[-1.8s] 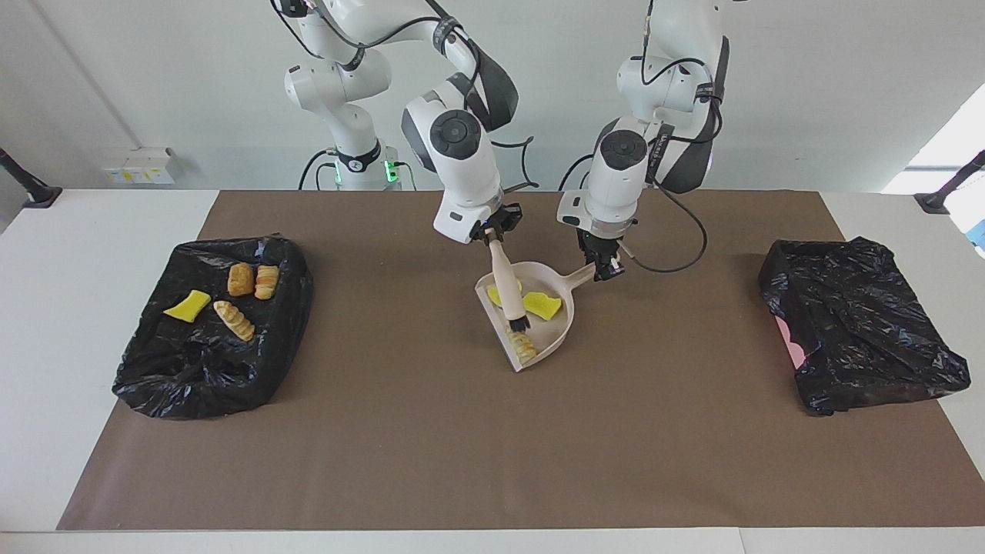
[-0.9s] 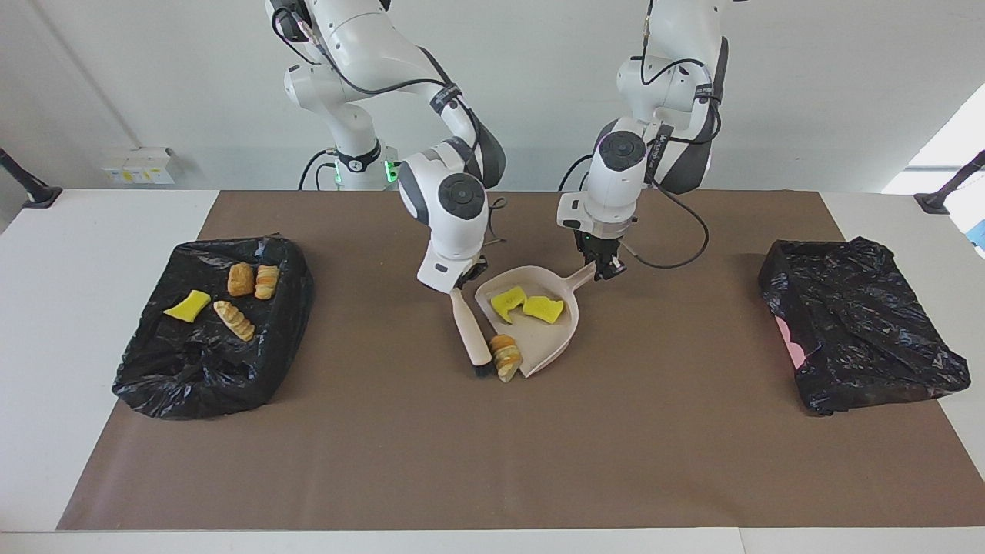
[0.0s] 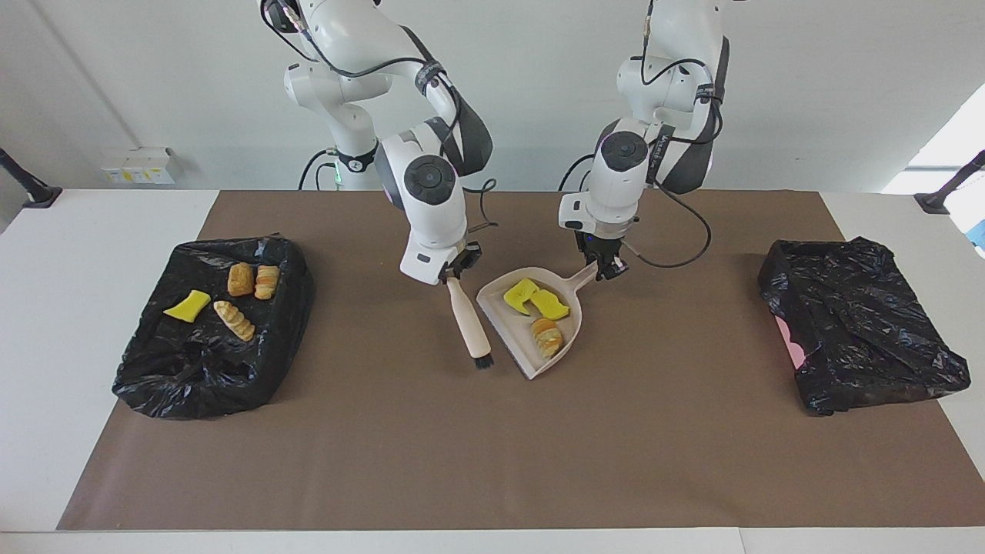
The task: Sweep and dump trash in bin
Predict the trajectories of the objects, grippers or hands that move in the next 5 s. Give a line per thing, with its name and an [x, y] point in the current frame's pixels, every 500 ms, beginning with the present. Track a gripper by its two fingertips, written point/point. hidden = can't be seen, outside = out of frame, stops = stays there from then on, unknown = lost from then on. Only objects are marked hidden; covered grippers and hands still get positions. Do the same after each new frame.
beige hand brush: [468, 319] [469, 291] [490, 255] [522, 241] stops
beige dustpan: [534, 317] [589, 315] [676, 304] [779, 285] [888, 264] [931, 260] [945, 260] [947, 255] [954, 232] [950, 233] [826, 278]
yellow sponge piece: [520, 294] [568, 294] [646, 287] [742, 271] [844, 256] [880, 260] [857, 277] [840, 284] [842, 282] [848, 283] hidden
yellow sponge piece: [548, 305] [600, 299] [680, 286] [777, 268] [883, 250] [922, 252] [900, 269] [884, 279] [879, 296] [879, 299] hidden
small croissant: [548, 337] [610, 335] [702, 323] [808, 305] [917, 285] [953, 287] [895, 312] [856, 322] [854, 320] [856, 320] hidden
robot's left gripper: [590, 270]/[599, 279] [645, 258]/[658, 266] [728, 227]/[743, 233] [845, 198]/[862, 204] [931, 189]/[952, 193] outside outside outside outside [980, 157]/outside [845, 185]/[867, 189]
robot's right gripper: [446, 282]/[457, 279] [441, 245]/[453, 242] [485, 212]/[496, 211] [517, 210]/[527, 209] [514, 213]/[528, 213] [498, 201]/[536, 202] [453, 196]/[498, 192] [380, 200]/[430, 193] [289, 203]/[347, 199] [241, 200]/[300, 202] [220, 190]/[279, 195]

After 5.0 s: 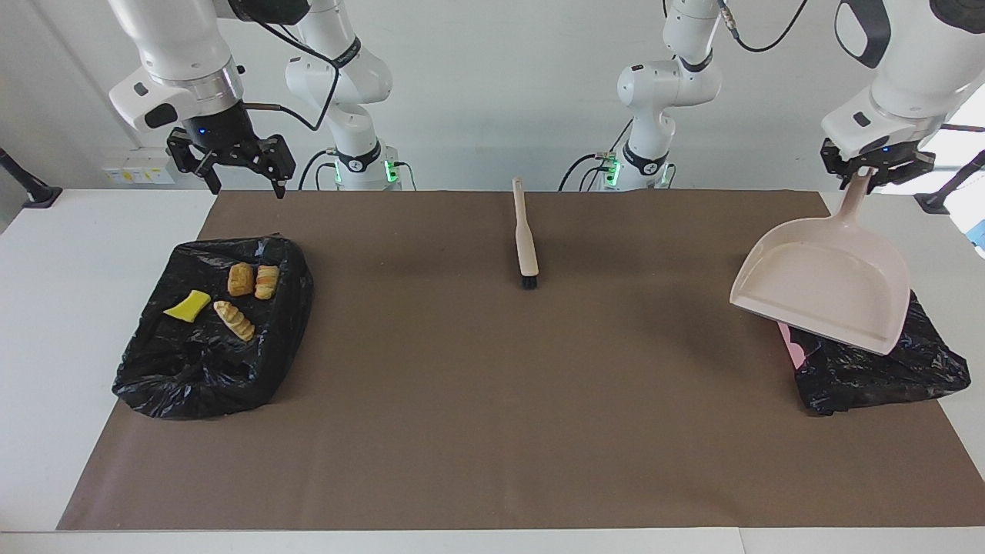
beige dustpan: [825, 279] [698, 296] [602, 334] [532, 361] [511, 369] [502, 374] stops
robot's left gripper: [844, 185]/[866, 189] [678, 202]/[696, 203] [585, 246]/[601, 245] [512, 288]/[527, 288] [497, 292]/[511, 292] [490, 302]/[504, 302] [486, 301]/[527, 299] [540, 284]/[583, 278] [623, 255]/[669, 254] [686, 243]/[731, 241] [731, 235]/[776, 233]

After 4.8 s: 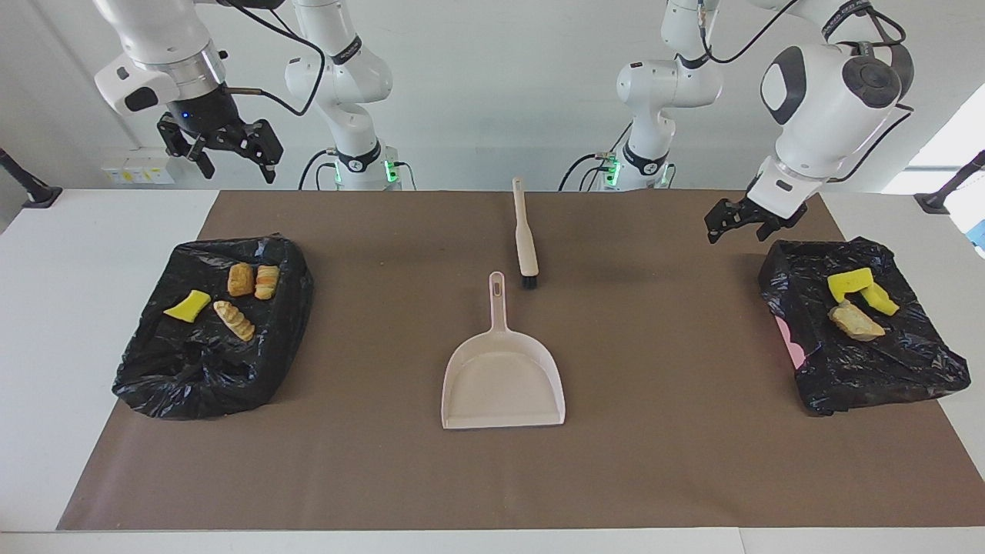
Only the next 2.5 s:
robot's left gripper: [713, 240]/[759, 238] [747, 214]/[796, 211] [749, 167]/[803, 166] [740, 164]/[795, 163] [748, 170]/[803, 169] [749, 170]/[804, 169]

